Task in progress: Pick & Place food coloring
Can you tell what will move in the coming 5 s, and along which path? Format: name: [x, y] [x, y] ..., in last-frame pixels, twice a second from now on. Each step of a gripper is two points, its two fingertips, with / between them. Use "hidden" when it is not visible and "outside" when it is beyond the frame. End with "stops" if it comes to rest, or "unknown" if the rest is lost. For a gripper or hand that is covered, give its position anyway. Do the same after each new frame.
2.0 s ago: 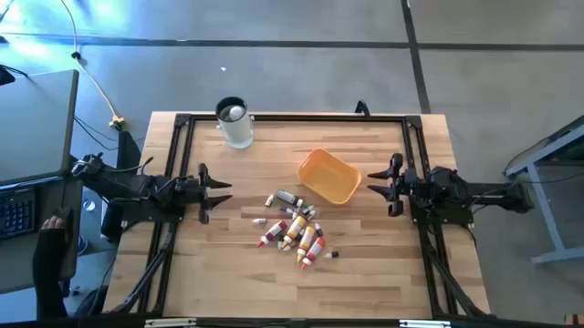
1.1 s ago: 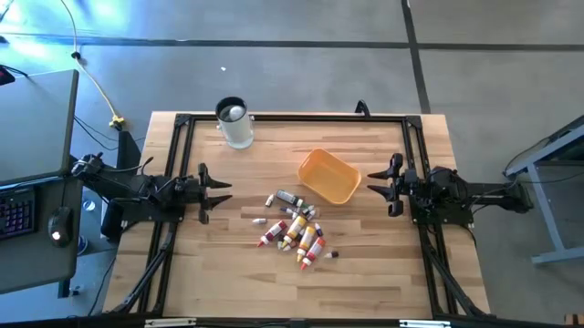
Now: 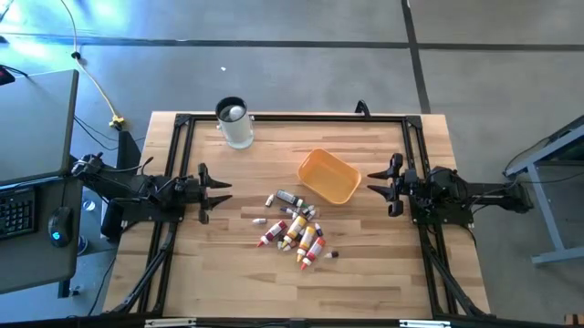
robot's left gripper: [232, 188]/[233, 197] [232, 188]/[233, 197] [232, 188]/[233, 197] [232, 187]/[232, 196] [232, 187]/[232, 197] [231, 189]/[231, 198] [228, 174]/[229, 183] [242, 176]/[246, 185] [256, 184]/[260, 192] stops
robot's right gripper: [367, 185]/[368, 176] [367, 185]/[368, 176] [367, 185]/[368, 176] [367, 185]/[368, 176] [367, 185]/[368, 176] [367, 185]/[368, 176] [370, 179]/[371, 169] [363, 182]/[363, 173] [346, 197]/[346, 188] [329, 247]/[323, 238] [315, 266]/[309, 259]

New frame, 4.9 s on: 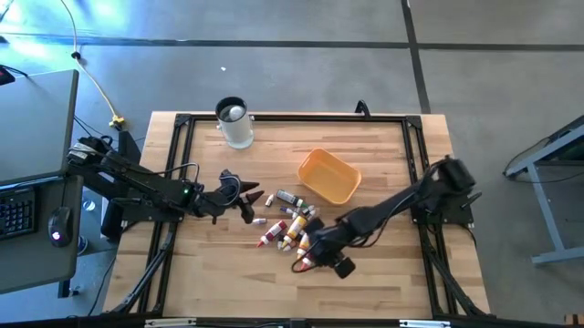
red food coloring bottle: [313, 252] [313, 252] [314, 249] [318, 240] [319, 228] [317, 198] [321, 185] [338, 176] [349, 174] [354, 177] [354, 174]
robot's right gripper: [319, 263]/[313, 255] [311, 264]/[305, 257] [314, 261]/[308, 254] [312, 260]/[308, 254] [305, 227]/[303, 221] [310, 190]/[310, 182] [315, 184]/[316, 176] [328, 171]/[331, 164] [340, 171]/[343, 165] [344, 173]/[347, 167] [344, 170]/[347, 164]

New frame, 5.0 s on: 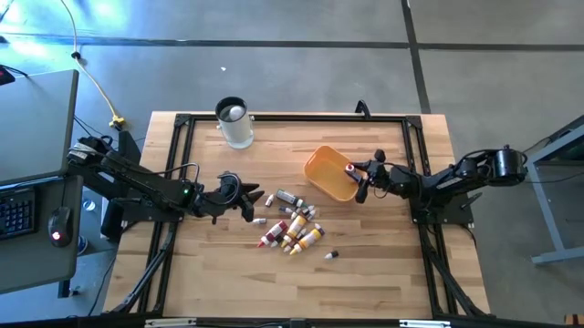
red food coloring bottle: [354, 174] [343, 168] [333, 162] [324, 155] stops
robot's left gripper: [260, 186]/[265, 192] [259, 184]/[264, 190] [259, 184]/[264, 190] [259, 184]/[264, 190] [259, 184]/[264, 190] [259, 184]/[264, 190] [260, 184]/[265, 190] [268, 211]/[270, 217] [272, 207]/[275, 214] stops
robot's right gripper: [344, 170]/[347, 164] [329, 157]/[332, 151] [313, 153]/[316, 147] [317, 150]/[322, 145] [318, 151]/[324, 145] [320, 151]/[325, 144] [323, 230]/[319, 218] [303, 251]/[299, 241] [302, 256]/[298, 247] [306, 253]/[301, 244] [307, 251]/[303, 245]

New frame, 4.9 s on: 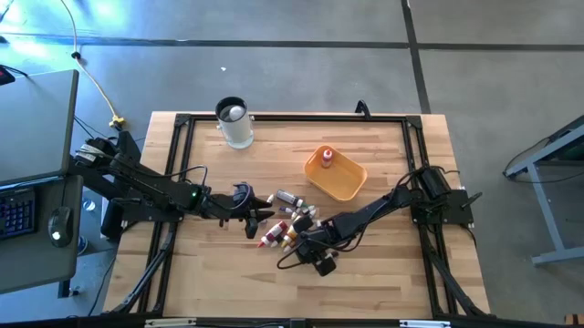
yellow food coloring bottle: [308, 241] hidden [315, 220] [353, 183] [350, 178] [347, 173] [344, 169] stops
robot's left gripper: [272, 206]/[275, 214] [272, 205]/[275, 213] [272, 205]/[275, 212] [271, 199]/[275, 206] [271, 195]/[274, 201] stops
robot's right gripper: [307, 251]/[303, 245] [288, 250]/[285, 243] [307, 218]/[306, 209] [344, 181]/[347, 173] [346, 167]/[349, 160] [336, 169]/[338, 162] [334, 165]/[337, 159] [334, 162]/[337, 157] stops

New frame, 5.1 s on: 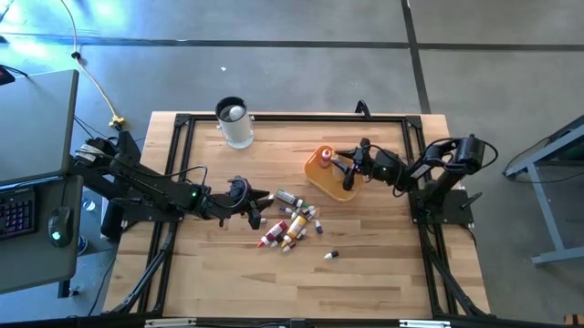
yellow food coloring bottle: [340, 167] [338, 167] [339, 166] hidden hidden hidden hidden [329, 181] [328, 179] stops
robot's left gripper: [270, 194]/[274, 200] [271, 196]/[274, 202] [271, 196]/[275, 202] [271, 196]/[274, 202] [271, 196]/[274, 202] [271, 196]/[274, 202] [271, 197]/[275, 204] [277, 187]/[280, 196] [314, 177]/[316, 187] [323, 176]/[326, 186] [320, 178]/[323, 188]
robot's right gripper: [331, 161]/[334, 153] [327, 160]/[331, 152] [329, 162]/[333, 154] [332, 168]/[335, 160] [333, 168]/[335, 161] [333, 167]/[335, 161] [327, 157]/[330, 151] [324, 178]/[323, 170] stops

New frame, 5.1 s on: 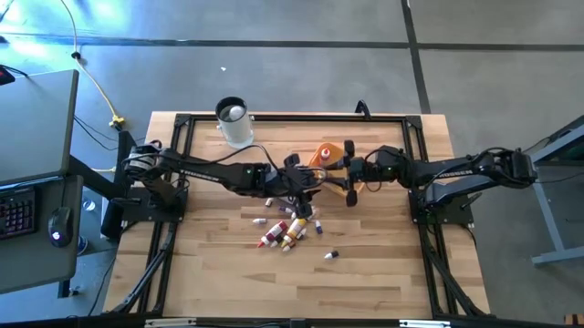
yellow food coloring bottle: [326, 177] [327, 171] [329, 166] [329, 163] [324, 172] [316, 183] [311, 192] [309, 195] [303, 203] stops
robot's left gripper: [319, 180]/[321, 189] [332, 193]/[333, 196] [339, 180]/[339, 180] [331, 169]/[331, 169] [327, 172]/[327, 172] [321, 172]/[321, 172] [306, 173]/[308, 177] [298, 164]/[302, 173] [290, 165]/[294, 173] stops
robot's right gripper: [320, 177]/[320, 169] [325, 156]/[326, 148] [325, 158]/[325, 150] [325, 162]/[325, 154] [323, 158]/[324, 154] [324, 171]/[324, 170] [324, 203]/[322, 192] [319, 196]/[313, 187] [319, 184]/[312, 178] [319, 189]/[312, 184] [318, 186]/[314, 183]

